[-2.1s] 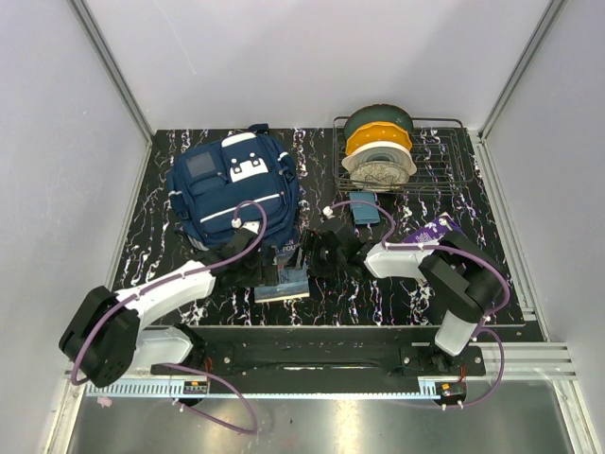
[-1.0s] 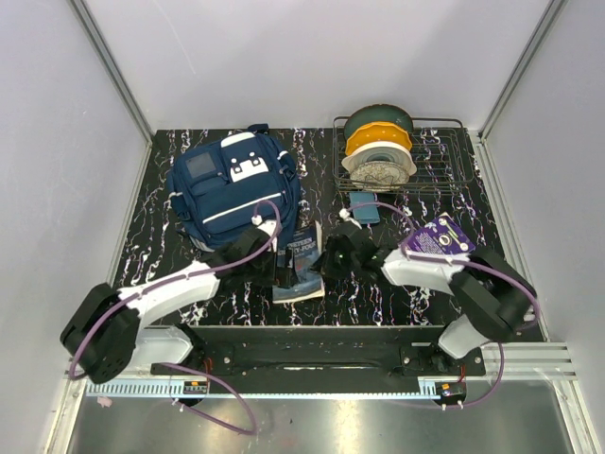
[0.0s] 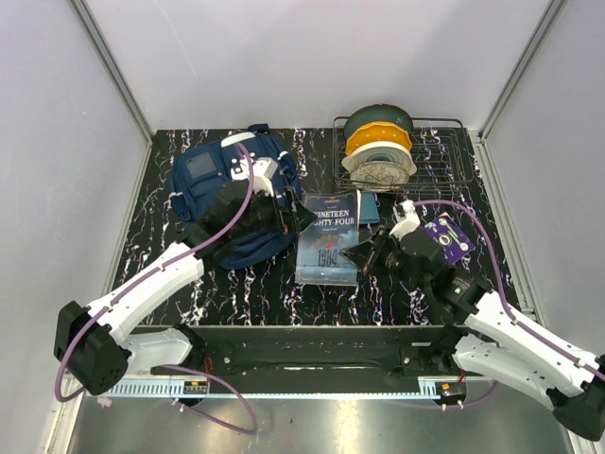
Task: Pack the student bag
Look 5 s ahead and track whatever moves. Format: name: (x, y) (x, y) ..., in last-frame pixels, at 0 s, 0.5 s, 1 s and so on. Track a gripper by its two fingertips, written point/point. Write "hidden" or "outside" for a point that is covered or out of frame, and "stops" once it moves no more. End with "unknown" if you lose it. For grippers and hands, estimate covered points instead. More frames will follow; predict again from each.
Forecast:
blue Nineteen Eighty-Four book: (328, 238) (314, 233) (304, 235) (295, 235) (287, 214) (283, 201) (281, 199) stops
left gripper: (313, 222)/(304, 204) (310, 201)/(303, 200) (306, 199)/(301, 200) (298, 201)/(294, 203) (282, 180)/(277, 185) (274, 167)/(269, 173) (270, 166)/(266, 172) (265, 165)/(261, 172) stops
right gripper: (342, 252)/(352, 259) (327, 248)/(339, 255) (320, 248)/(332, 256) (317, 243)/(330, 257) (299, 242)/(312, 259) (286, 237)/(294, 255) (284, 229)/(292, 245) (287, 223)/(296, 236) (290, 219)/(299, 229) stops

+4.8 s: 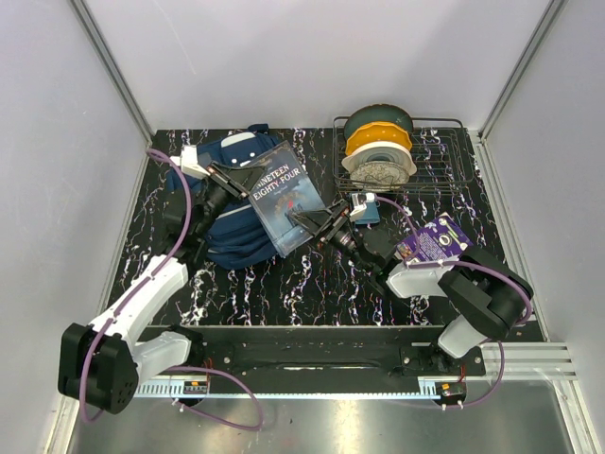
blue Nineteen Eighty-Four book: (285, 199) (284, 190) (282, 187) (308, 189) (335, 191) (359, 196) (368, 216) (368, 221) (368, 222) (372, 226) (374, 232)
left gripper: (266, 167)/(261, 174) (262, 161)/(257, 168) (259, 158)/(254, 167) (263, 172)/(256, 170) (268, 185)/(258, 173) (271, 202)/(262, 180) (272, 231)/(279, 207) (269, 237)/(278, 219) (267, 239)/(274, 228) (266, 227)/(271, 221) (263, 215)/(268, 210)
right gripper: (293, 216)/(301, 226) (292, 218)/(301, 230) (290, 218)/(299, 229) (316, 216)/(324, 228) (342, 215)/(350, 228) (365, 216)/(373, 229) (373, 232)/(380, 243) (374, 236)/(381, 247) (373, 236)/(381, 247) (377, 240)/(384, 251) (380, 246)/(386, 256)

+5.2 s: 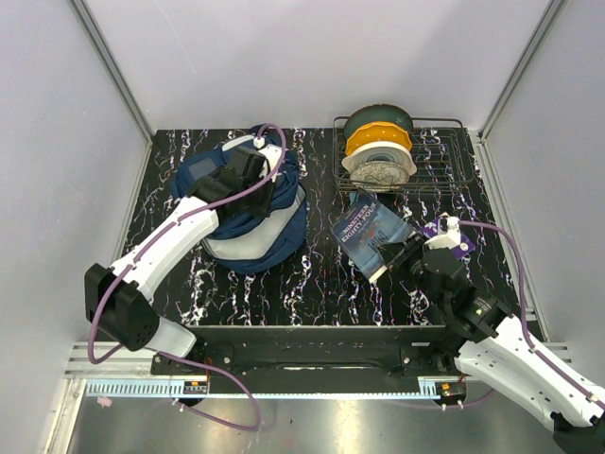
navy blue backpack: (240, 201) (245, 207) (248, 216) (252, 224) (256, 231) (261, 234) stops
blue Nineteen Eighty-Four book: (372, 235) (330, 239) (319, 232) (308, 224) (302, 219) hidden hidden hidden (263, 236) hidden (259, 228)
left gripper: (262, 214)/(267, 209) (265, 202)/(270, 199) (266, 200)/(272, 198) (268, 199)/(273, 196) (272, 200)/(278, 197) (283, 203)/(290, 199) (288, 204)/(295, 199) (283, 201)/(292, 197) (282, 201)/(290, 196) (281, 202)/(289, 196) (270, 198)/(279, 192)
right gripper: (379, 248)/(386, 258) (345, 247)/(354, 256) (331, 238)/(340, 247) (317, 228)/(325, 238) (305, 223)/(313, 234) (295, 224)/(302, 236) (288, 229)/(294, 241) (288, 233)/(291, 250) (296, 217)/(288, 247) (299, 219)/(296, 245) (311, 233)/(324, 247)

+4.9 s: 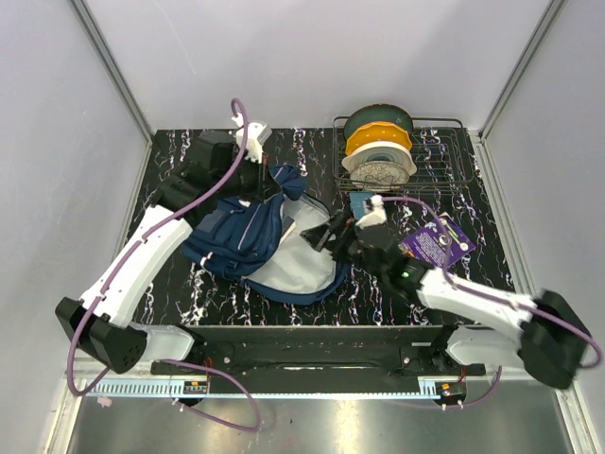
navy blue backpack: (260, 236) (256, 234) (252, 232) (247, 230) stops
purple paperback book: (434, 248) (434, 248) (434, 248) (434, 248) (434, 248) (434, 248) (433, 248) (426, 251) (418, 255) (410, 249) (401, 232)
left gripper: (269, 197)/(278, 191) (277, 207)/(288, 196) (296, 217)/(310, 203) (367, 227)/(386, 218) (396, 252)/(412, 236) (401, 256)/(414, 243) (400, 258)/(412, 246) (392, 261)/(403, 250) (384, 264)/(394, 254) (378, 259)/(385, 250) (370, 243)/(371, 235)
right gripper: (302, 234)/(315, 247) (370, 232)/(381, 246) (427, 232)/(436, 248) (434, 246)/(444, 261) (430, 247)/(442, 263) (430, 249)/(442, 264) (428, 246)/(440, 265) (423, 253)/(434, 268) (417, 259)/(428, 273) (411, 256)/(422, 270) (405, 245)/(416, 259)

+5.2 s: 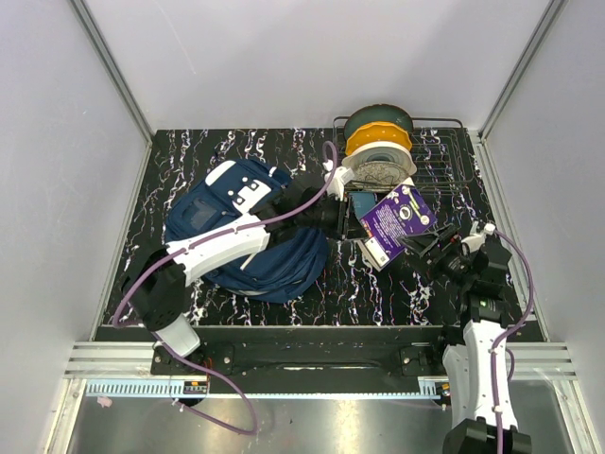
purple paperback book: (396, 224) (399, 227) (390, 225) (359, 226) (329, 226) (320, 232) (313, 233) (298, 226) (268, 207) stops
left gripper: (366, 236)/(364, 228) (367, 240)/(363, 232) (359, 245)/(350, 230) (326, 233)/(322, 219) (311, 221)/(306, 215) (314, 216)/(308, 216) (309, 212)/(303, 213) (291, 204)/(286, 206) (252, 187)/(247, 193) stops
right gripper: (402, 240)/(413, 253) (400, 232)/(411, 244) (388, 226)/(398, 236) (359, 227)/(368, 233) (329, 227)/(339, 230) (319, 234)/(328, 236) (313, 231)/(323, 232) (311, 226)/(321, 229) (313, 231)/(323, 240) (294, 231)/(305, 242) (282, 227)/(293, 236)

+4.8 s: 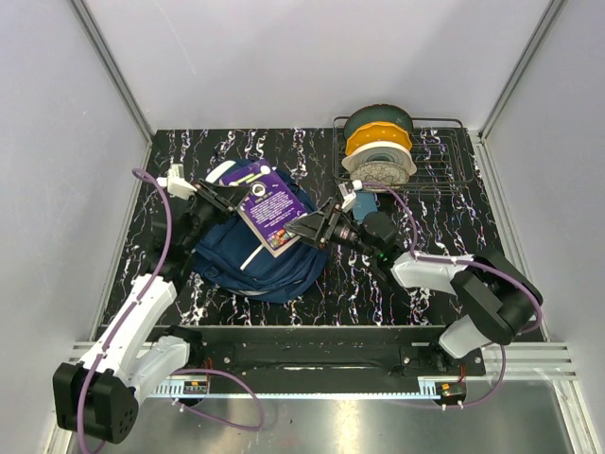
purple paperback book: (268, 207) (267, 208) (265, 206) (273, 205) (311, 207) (356, 218) (382, 228) (399, 224) (406, 224) stops
left gripper: (251, 188)/(246, 194) (250, 189)/(245, 195) (248, 189)/(242, 196) (253, 183)/(244, 199) (262, 185)/(248, 195) (267, 202)/(253, 183) (283, 228)/(280, 202) (289, 246)/(298, 216) (297, 258)/(308, 230) (310, 276)/(323, 253) (319, 283)/(331, 263)
right gripper: (285, 226)/(296, 236) (279, 227)/(290, 235) (276, 227)/(288, 234) (282, 224)/(293, 232) (317, 228)/(327, 237) (357, 241)/(366, 251) (380, 250)/(388, 261) (393, 246)/(401, 258) (400, 246)/(406, 259) stops

